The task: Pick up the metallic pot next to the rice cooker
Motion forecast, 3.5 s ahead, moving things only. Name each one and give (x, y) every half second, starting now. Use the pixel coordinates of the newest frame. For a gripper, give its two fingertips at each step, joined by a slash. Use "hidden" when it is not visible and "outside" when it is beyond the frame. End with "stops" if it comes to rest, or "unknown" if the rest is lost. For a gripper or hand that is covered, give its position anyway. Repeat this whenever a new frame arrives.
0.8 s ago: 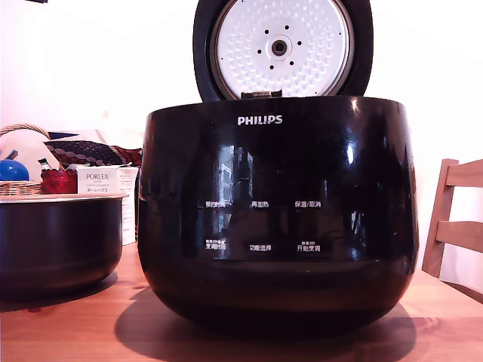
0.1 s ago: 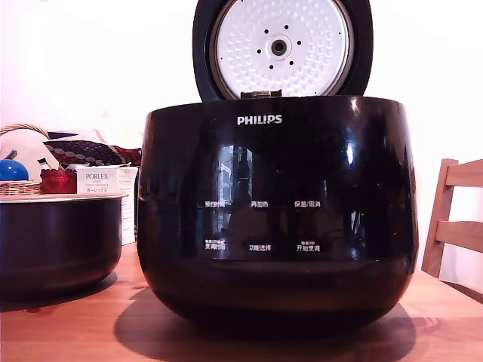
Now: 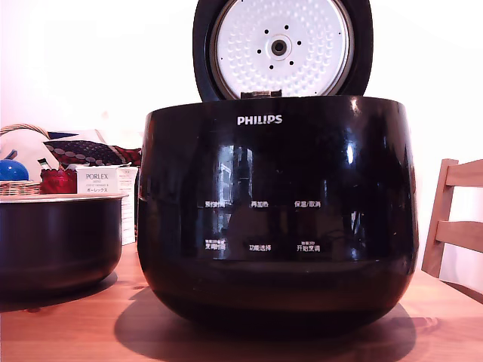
dark metallic pot: (44, 246) (44, 246) (43, 246) (37, 246) (32, 246) (25, 246) (18, 231) (29, 189)
black robot gripper: outside outside outside outside outside (5, 227)/(12, 219) (0, 206)/(3, 200) (0, 166)/(9, 159)

